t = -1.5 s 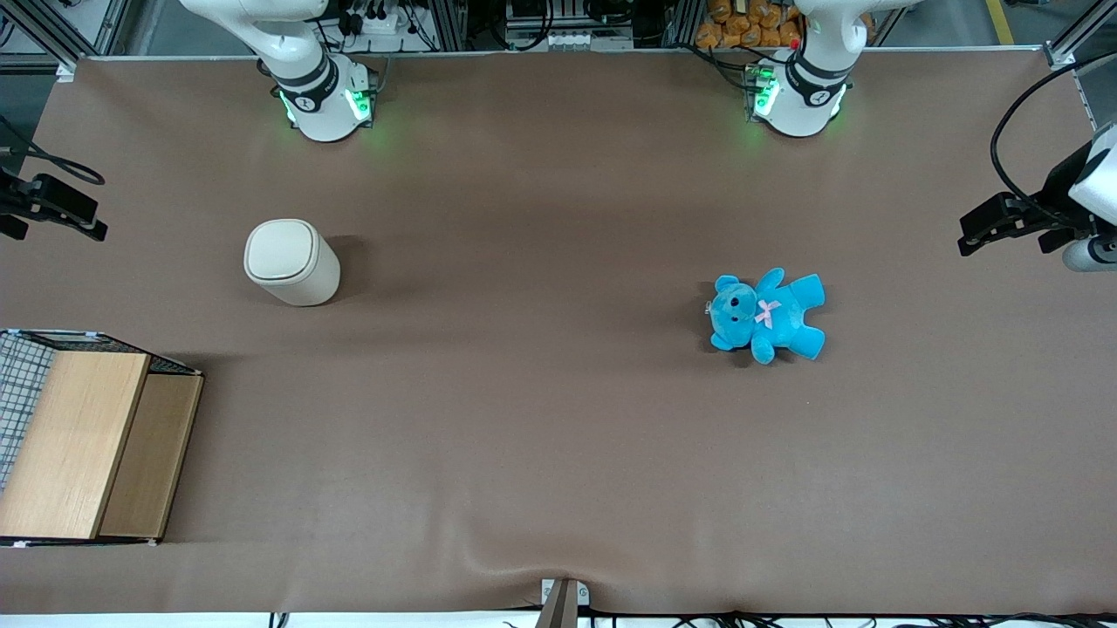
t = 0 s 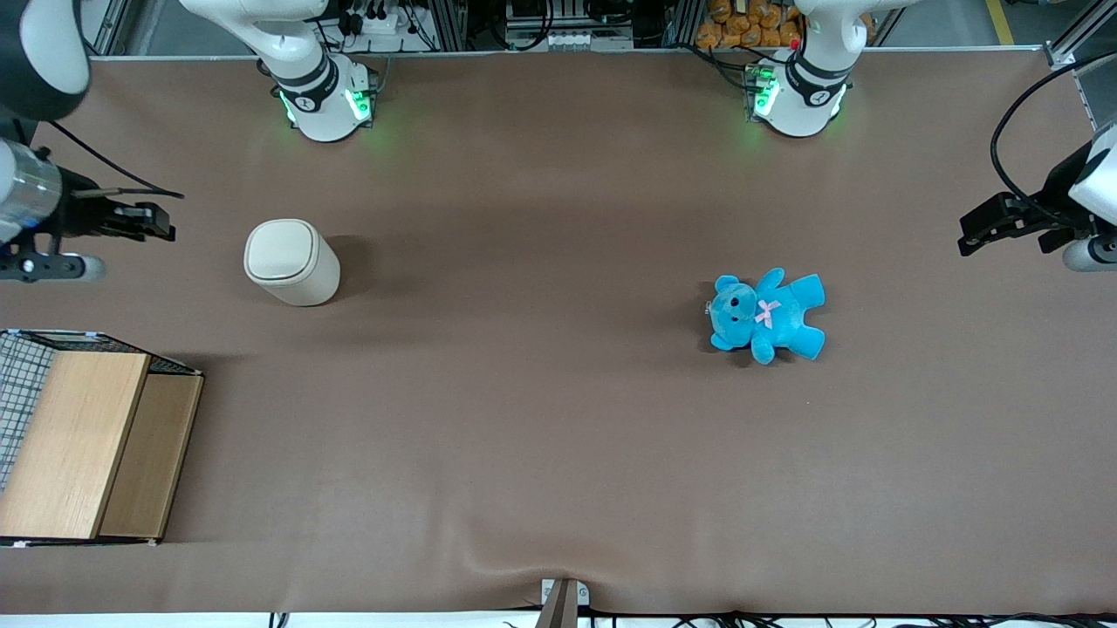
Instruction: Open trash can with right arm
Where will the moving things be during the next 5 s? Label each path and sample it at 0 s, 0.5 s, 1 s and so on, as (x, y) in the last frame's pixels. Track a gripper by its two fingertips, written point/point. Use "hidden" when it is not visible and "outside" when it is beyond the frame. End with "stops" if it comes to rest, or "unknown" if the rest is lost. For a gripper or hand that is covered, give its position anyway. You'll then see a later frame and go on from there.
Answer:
gripper: (143, 235)/(173, 234) (202, 247)/(202, 247) (226, 246)/(226, 246) (234, 250)/(235, 250) (247, 254)/(248, 253) (252, 251)/(252, 251) (253, 253)/(254, 253) (244, 240)/(246, 240) (205, 228)/(235, 227) (138, 229)/(194, 226) (69, 216)/(134, 213)

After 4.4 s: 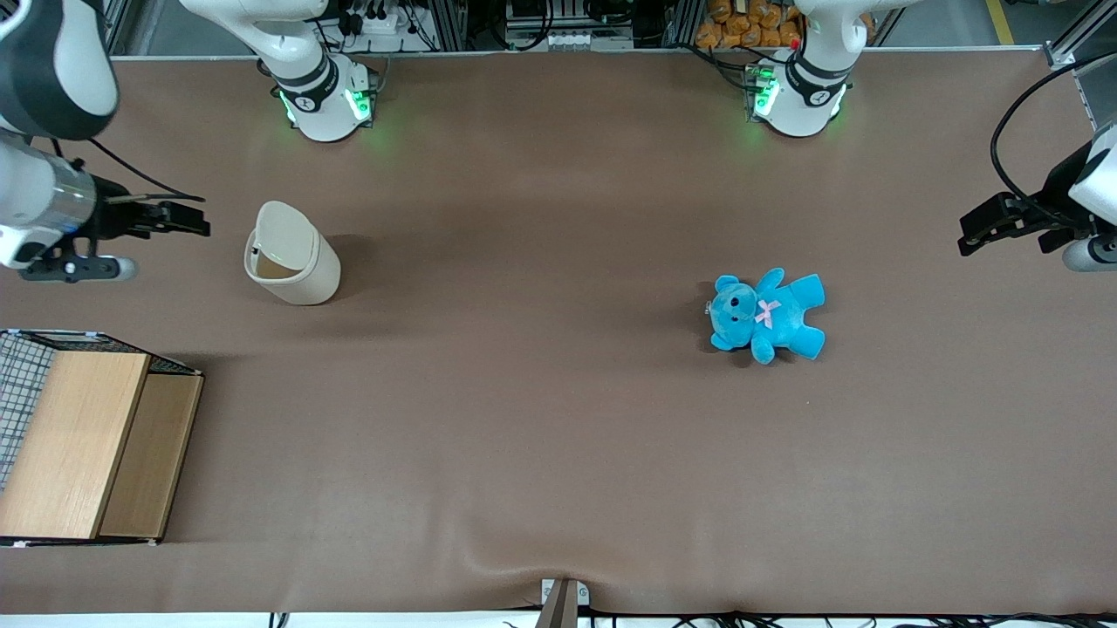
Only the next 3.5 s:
gripper: (152, 232)/(206, 229) (82, 217)/(146, 213) (30, 212)/(102, 209) (28, 236)/(99, 235) stops

